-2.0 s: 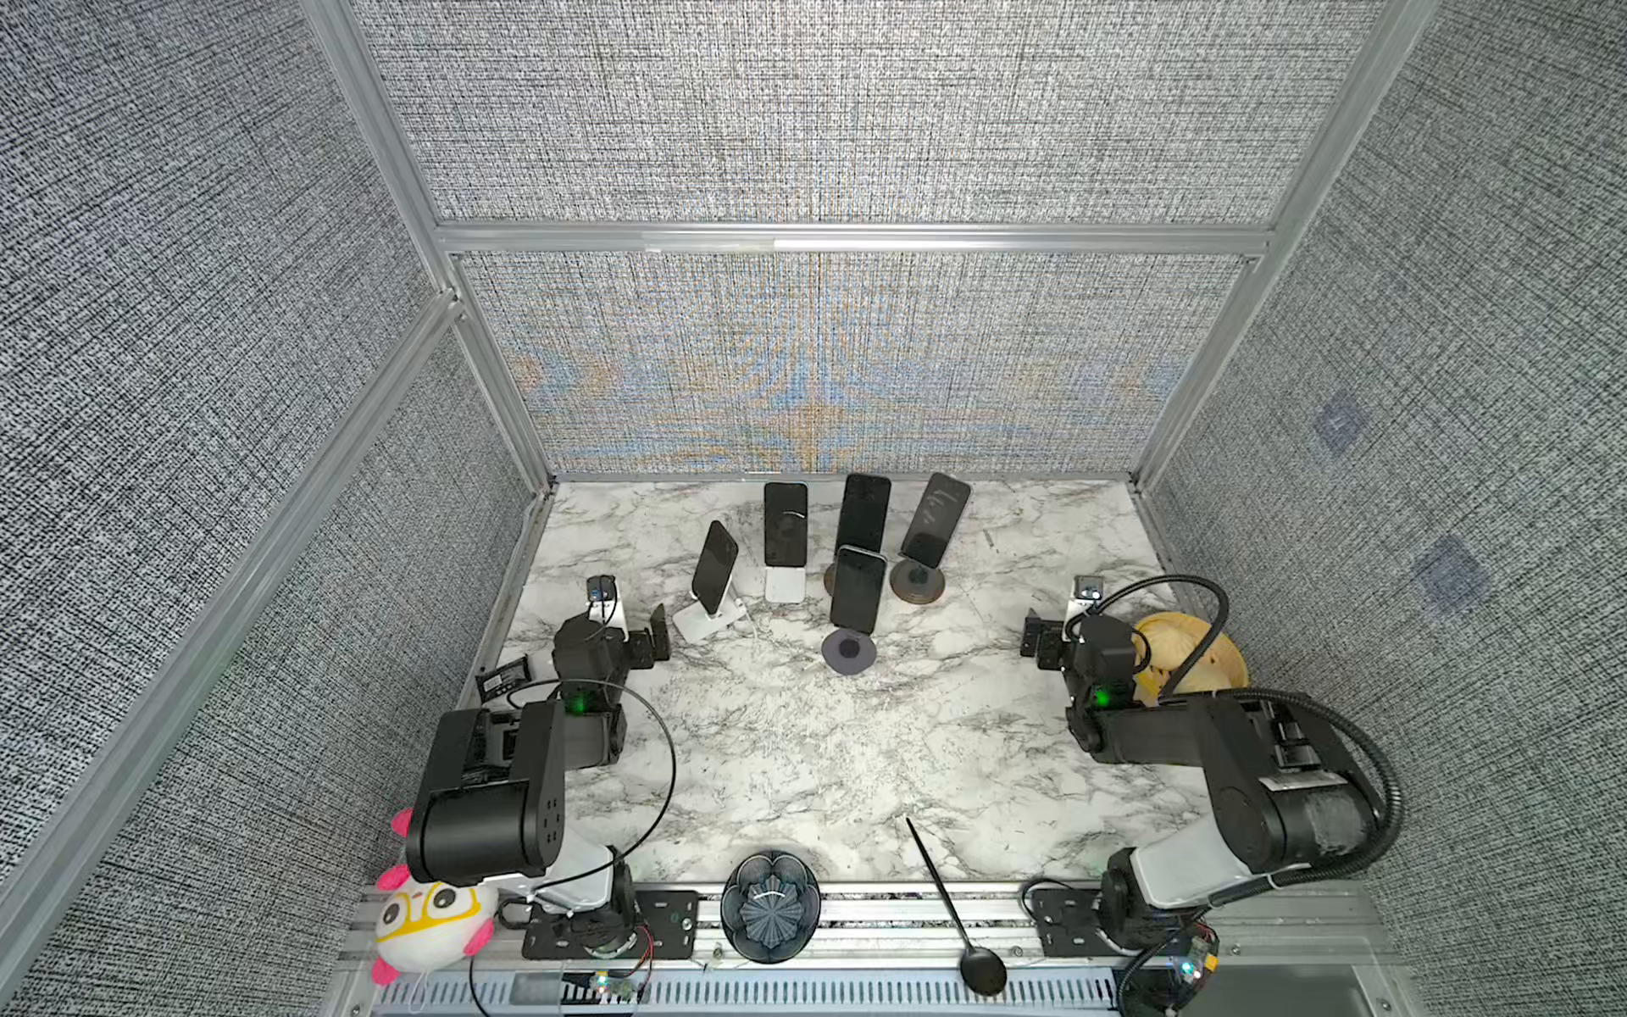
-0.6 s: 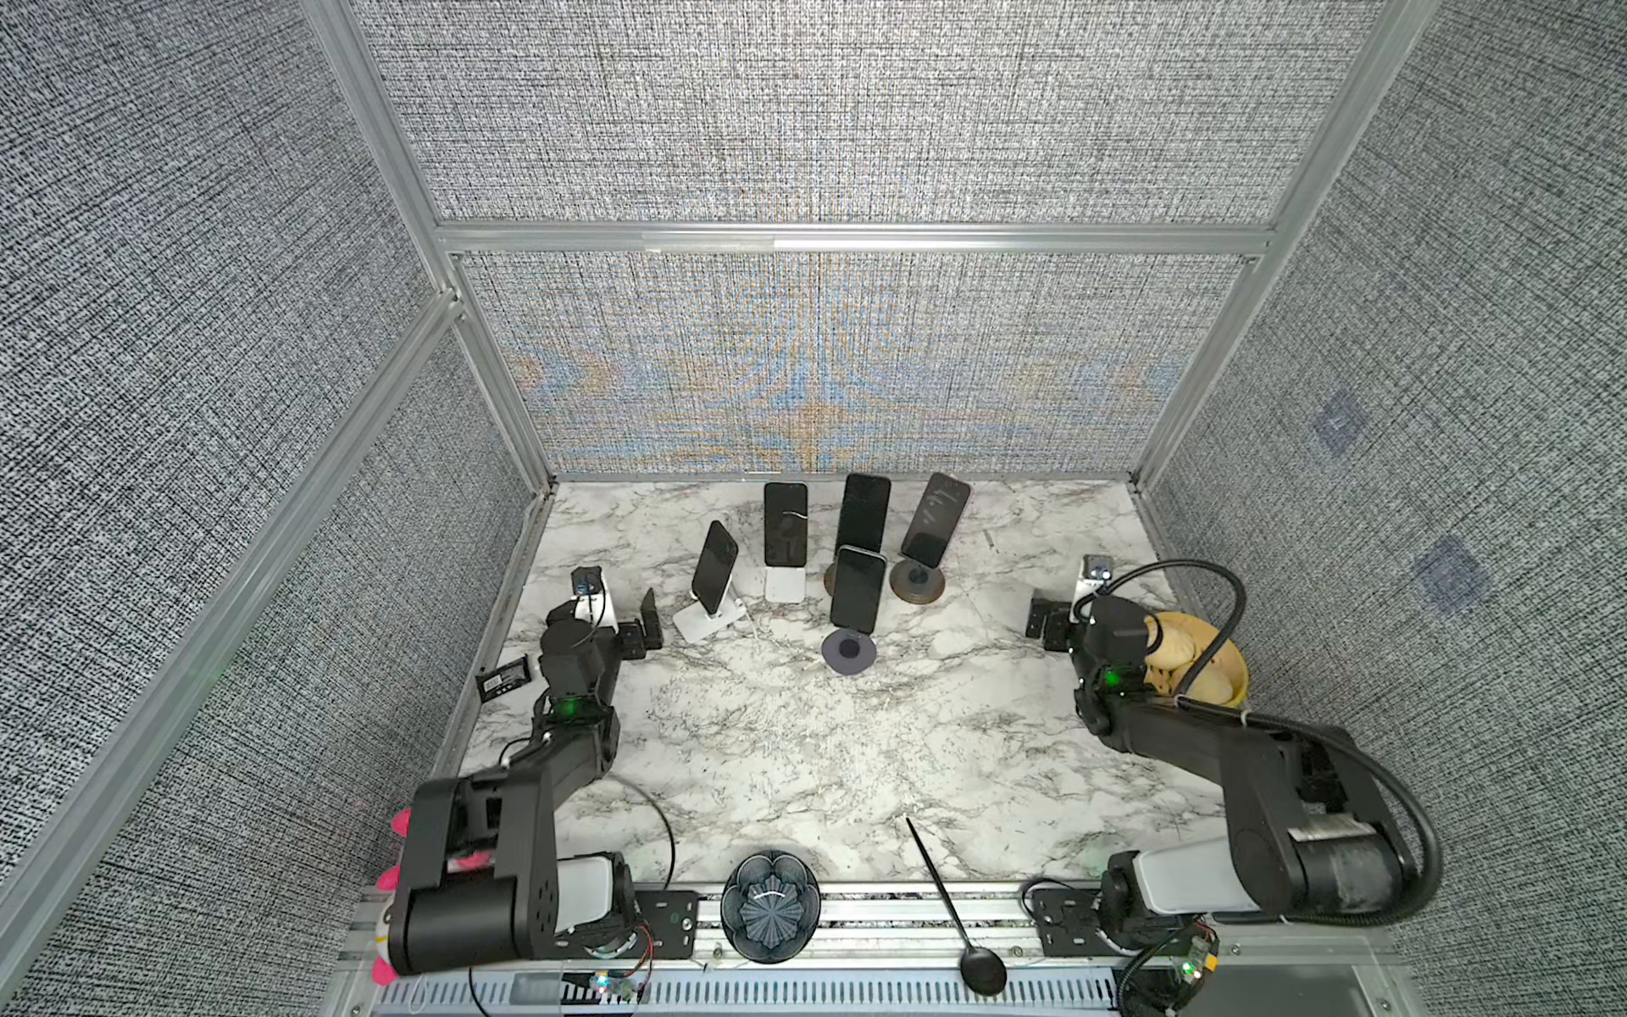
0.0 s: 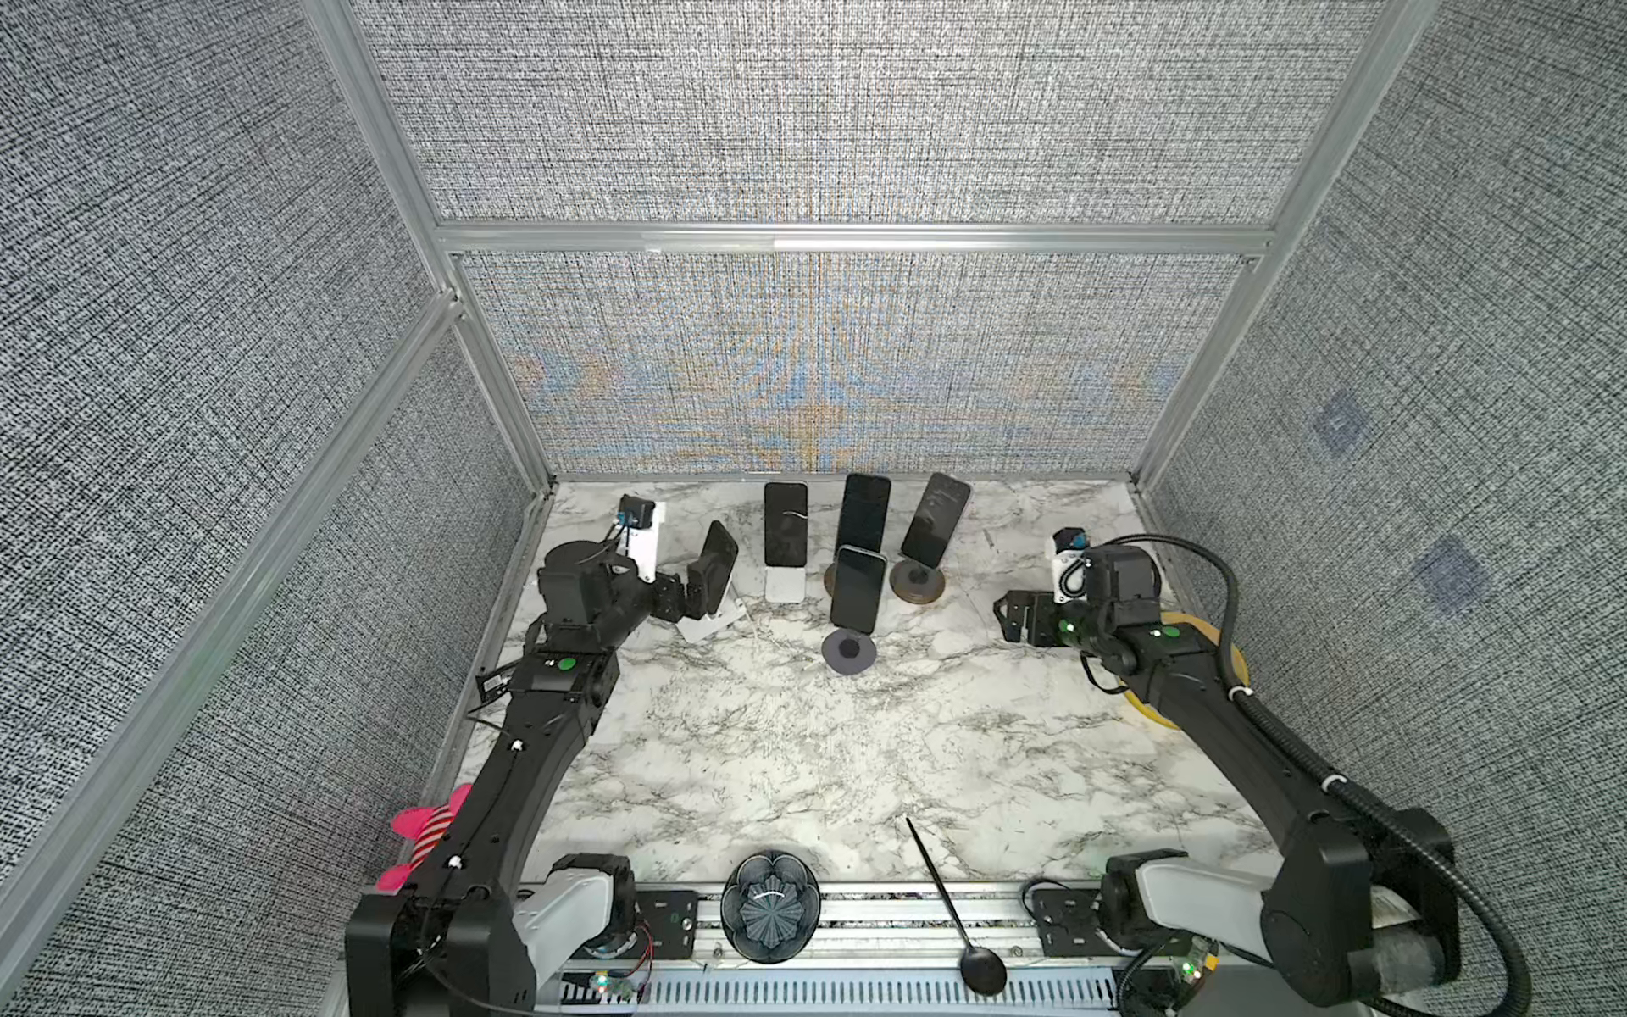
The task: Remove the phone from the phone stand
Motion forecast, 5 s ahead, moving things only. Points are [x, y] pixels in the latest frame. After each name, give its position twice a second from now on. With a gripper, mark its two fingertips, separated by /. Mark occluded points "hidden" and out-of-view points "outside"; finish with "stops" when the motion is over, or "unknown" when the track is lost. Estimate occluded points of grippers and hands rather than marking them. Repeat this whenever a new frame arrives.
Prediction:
robot's left gripper: [653, 540]/[715, 557] [745, 571]/[805, 587] [805, 574]/[866, 580] [816, 578]/[876, 585] [830, 584]/[889, 591] [834, 584]/[893, 592] [831, 580]/[891, 591] [832, 582]/[887, 593] [833, 581]/[877, 589] [830, 573]/[875, 582] [817, 567]/[864, 577]
robot's right gripper: [996, 606]/[1055, 607] [950, 641]/[992, 653] [905, 657]/[907, 658] [871, 653]/[872, 654] [861, 652]/[861, 653] [860, 651]/[860, 652] [857, 650]/[858, 651] [857, 650]/[857, 650] [855, 649]/[856, 650] [859, 650]/[864, 654] [875, 652]/[896, 661]

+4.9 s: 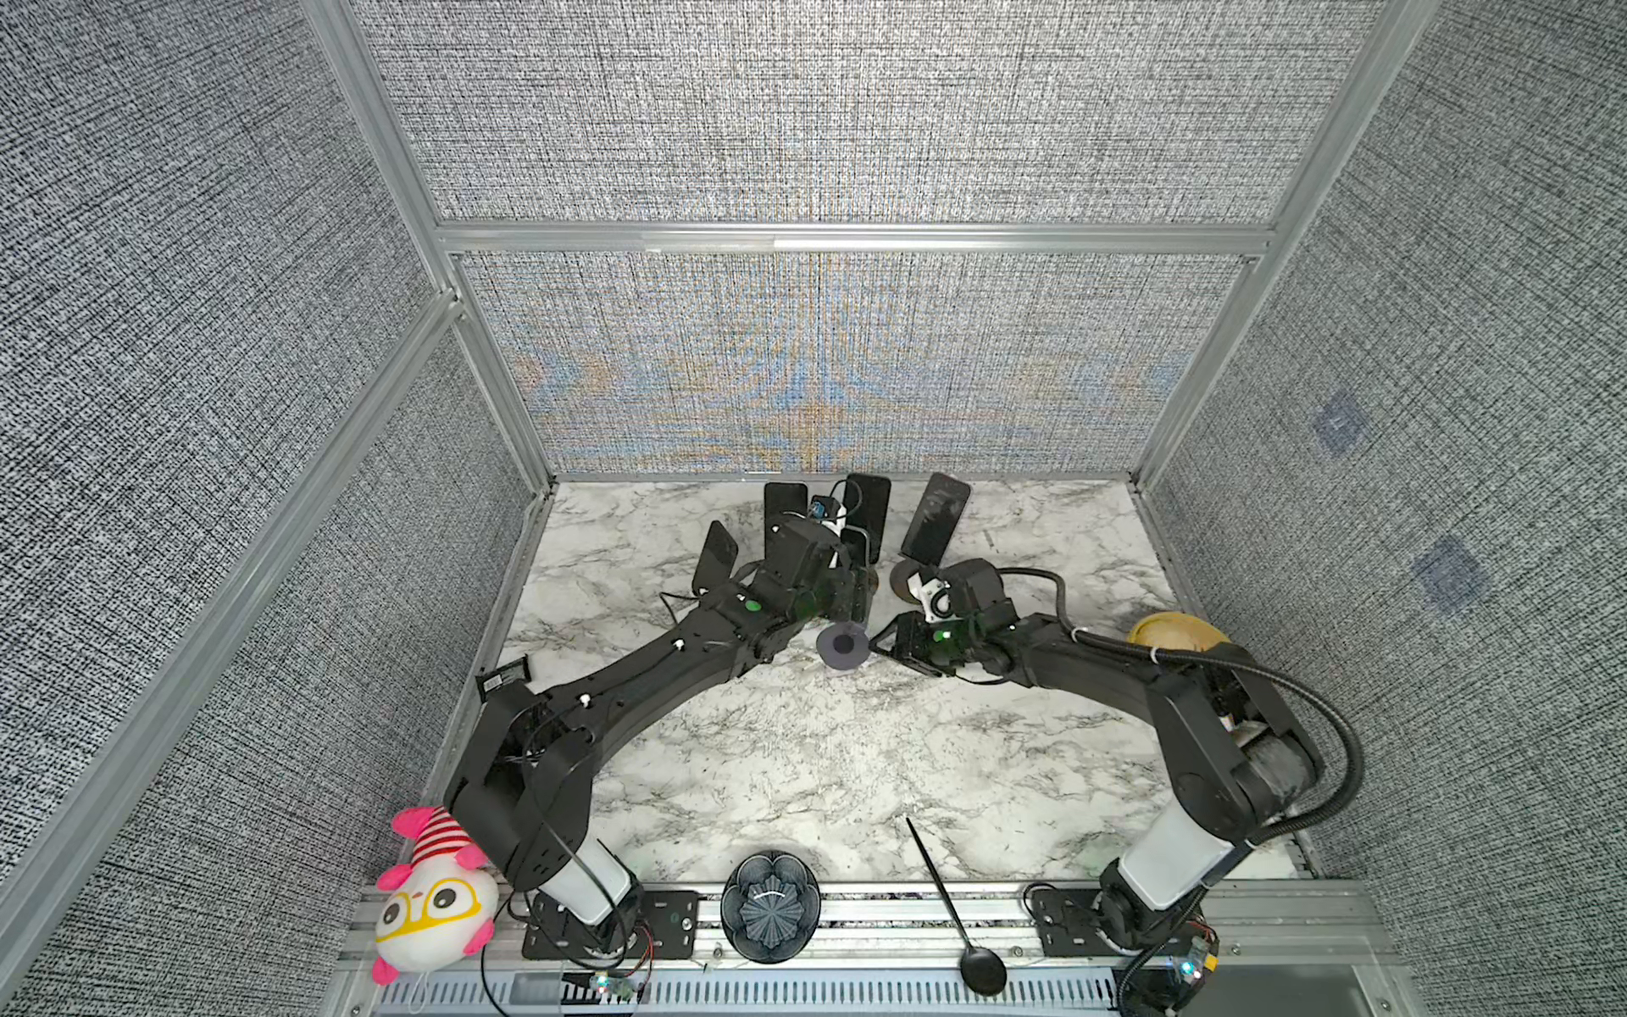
black phone: [847, 575] [791, 641] [735, 708] [727, 728] stops
purple phone stand: [847, 625] [847, 625] [847, 625] [847, 625] [847, 625] [847, 625] [847, 625] [847, 625] [847, 625] [848, 625] [912, 632]
robot's left gripper: [821, 568]/[868, 577] [783, 604]/[832, 614] [708, 701]/[757, 702] [705, 727]/[752, 728] [698, 735]/[744, 738] [695, 733]/[746, 736] [696, 714]/[755, 717] [697, 705]/[756, 710] [708, 719]/[765, 720] [716, 708]/[772, 708] [711, 678]/[770, 681]
robot's right gripper: [869, 646]/[888, 654] [911, 676]/[939, 681] [938, 694]/[969, 698] [947, 698]/[978, 703] [948, 701]/[979, 705] [941, 693]/[977, 695] [911, 670]/[946, 663] [856, 591]/[879, 580] [842, 592]/[857, 584] [854, 594]/[855, 594] [909, 595]/[910, 595]

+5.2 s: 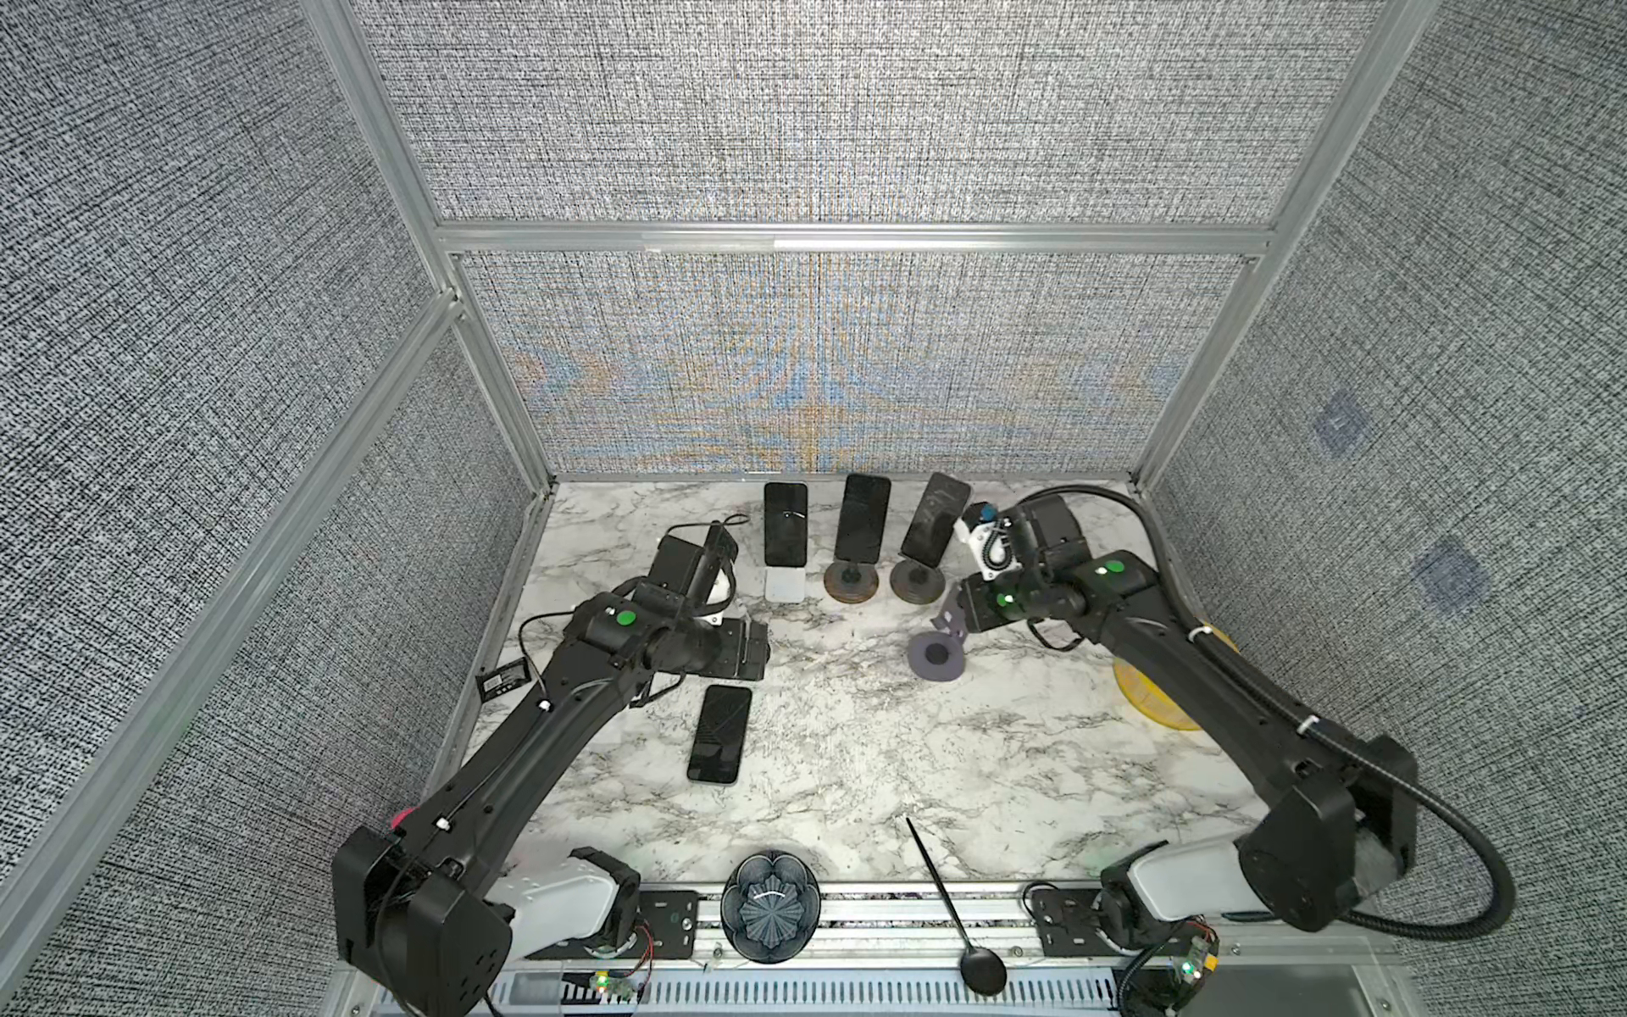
purple phone stand: [943, 636] [1017, 610] [1001, 572] stops
robot's left gripper: [701, 649]/[767, 655] [686, 590]/[752, 598] [684, 574]/[748, 577] [685, 577]/[749, 579] [680, 572]/[743, 570] [682, 541]/[739, 558] [695, 530]/[742, 555] [696, 528]/[739, 555] [702, 543]/[742, 566] stops
robot's right gripper: [959, 600]/[961, 600] [1037, 578]/[1038, 578] [1018, 543]/[1020, 543] [1007, 543]/[1023, 541] [997, 532]/[1053, 526] [1006, 565]/[1064, 560] [994, 585]/[1049, 579] [993, 591]/[1049, 585] stops

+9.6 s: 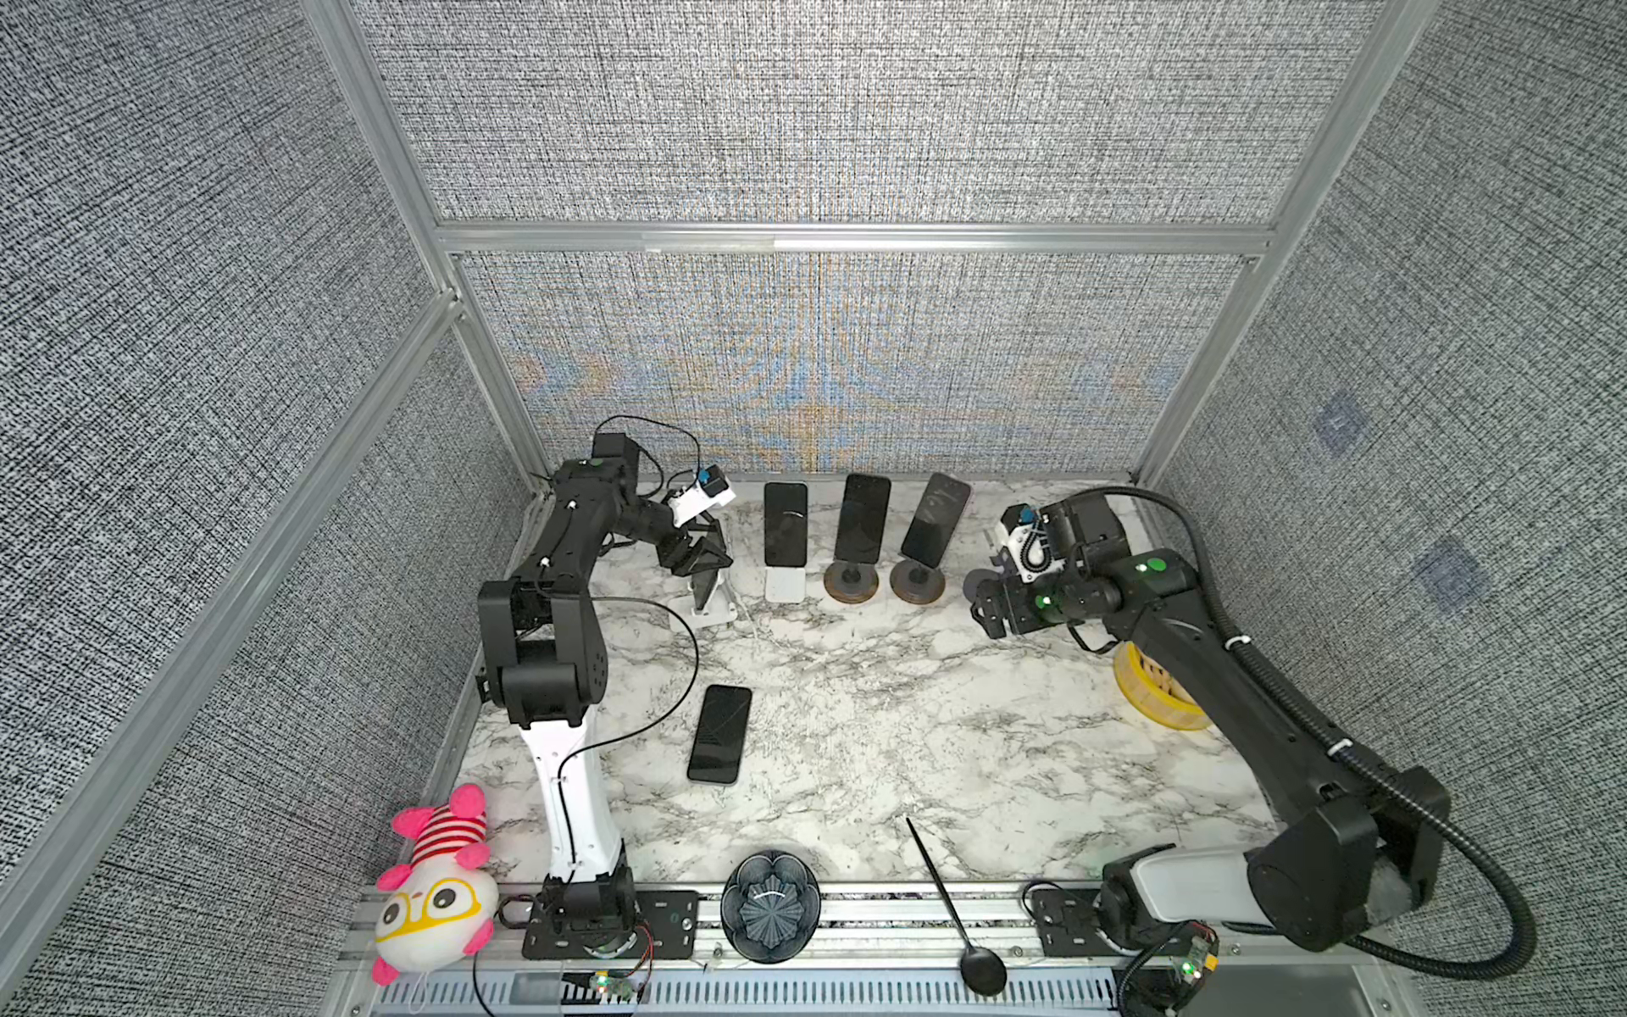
black phone: [709, 564] [704, 556] [710, 546] [737, 553] [764, 560] [780, 566] [780, 570] [783, 570] [800, 608] [817, 646] [815, 683]
robot's left gripper: [719, 529]/[729, 561] [715, 521]/[726, 553] [716, 497]/[733, 527] [749, 509]/[773, 527] [763, 526]/[791, 527] [763, 530]/[791, 524] [763, 534]/[791, 529] [763, 533]/[792, 529] [761, 534]/[797, 530] [734, 513]/[778, 521] [688, 545]/[744, 546]
robot's right gripper: [974, 612]/[1032, 597] [973, 612]/[1031, 597] [969, 613]/[1026, 597] [898, 629]/[940, 612] [805, 613]/[834, 597] [787, 600]/[816, 586] [788, 599]/[807, 591] [796, 593]/[798, 592] [800, 599]/[802, 598] [830, 638]/[832, 638] [825, 731]/[827, 731]

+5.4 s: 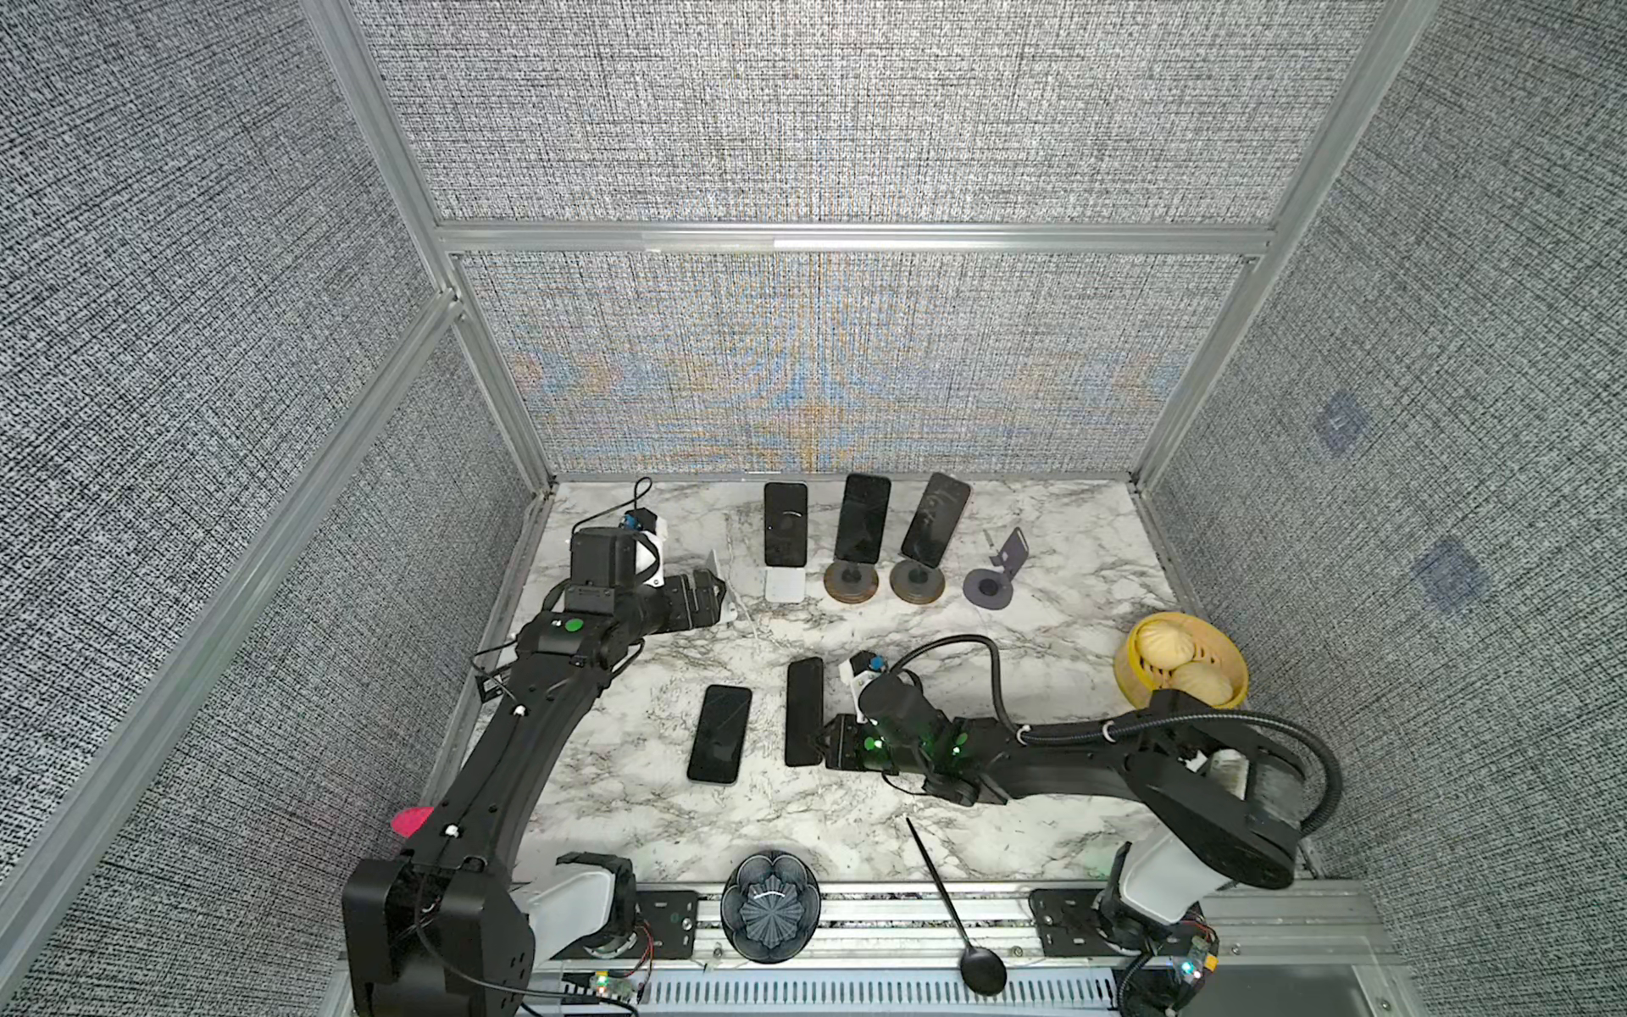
black phone: [803, 712] [774, 723] stops
robot's left gripper: [663, 595]/[723, 587] [657, 608]/[718, 598] [658, 610]/[719, 600] [658, 612]/[719, 603] [655, 613]/[716, 603] [654, 615]/[716, 604] [660, 595]/[717, 581] [666, 562]/[705, 555] [686, 551]/[722, 547] [696, 563]/[722, 560] [707, 564]/[716, 563]
robot's right gripper: [811, 740]/[812, 740] [782, 750]/[783, 750] [774, 755]/[776, 756] [775, 758]/[779, 761] [775, 759]/[784, 764] [771, 753]/[791, 762] [779, 736]/[810, 744] [811, 720]/[847, 719] [835, 734]/[872, 730] stops

